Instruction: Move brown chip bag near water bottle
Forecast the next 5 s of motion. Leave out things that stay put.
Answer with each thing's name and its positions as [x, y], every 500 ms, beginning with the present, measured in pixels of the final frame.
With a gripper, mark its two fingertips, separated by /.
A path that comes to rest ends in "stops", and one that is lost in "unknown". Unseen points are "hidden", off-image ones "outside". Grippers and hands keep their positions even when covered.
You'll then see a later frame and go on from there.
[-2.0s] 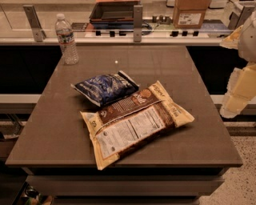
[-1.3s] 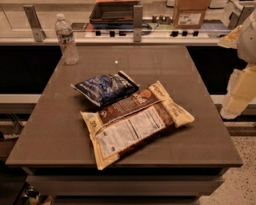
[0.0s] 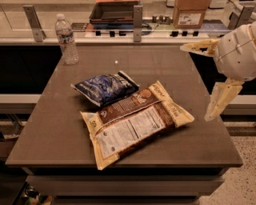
robot gripper with yellow fingers: [181, 48]/[207, 120] [164, 55]/[197, 126] [154, 59]/[186, 130] [160, 58]/[187, 130] [153, 60]/[183, 129] [144, 65]/[177, 131] [134, 76]/[171, 138] [124, 82]/[164, 142] [116, 85]/[154, 141] [116, 94]/[152, 146] [118, 102]/[156, 153]

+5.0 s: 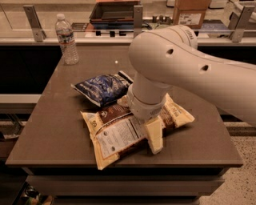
brown chip bag: [134, 122] [135, 124] [137, 127] [138, 125] [139, 125] [146, 117] [152, 110] [162, 96] [168, 78] [163, 58] [159, 38]
robot gripper with yellow fingers: [118, 102]/[156, 153] [122, 108]/[155, 151] [125, 113]/[152, 147] [130, 115]/[147, 142] [132, 115]/[145, 140] [140, 109]/[150, 129] [148, 102]/[154, 118] [157, 88]/[162, 102] [164, 70]/[168, 84] [161, 51]/[164, 64] [158, 32]/[160, 44]

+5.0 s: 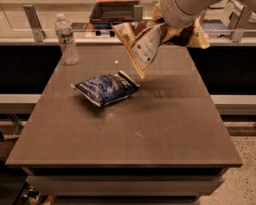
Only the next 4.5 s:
brown chip bag: [159, 38] [142, 33] [126, 33] [118, 36] [111, 41] [105, 45] [99, 48] [97, 50] [96, 51] [95, 52]
robot gripper with yellow fingers: [158, 32]/[160, 44] [142, 26]/[146, 37] [126, 27]/[131, 37] [118, 31]/[122, 40] [111, 36]/[115, 45] [105, 40]/[109, 49] [99, 44]/[103, 52] [96, 46]/[100, 55] [94, 48]/[98, 56] [93, 49]/[98, 57]

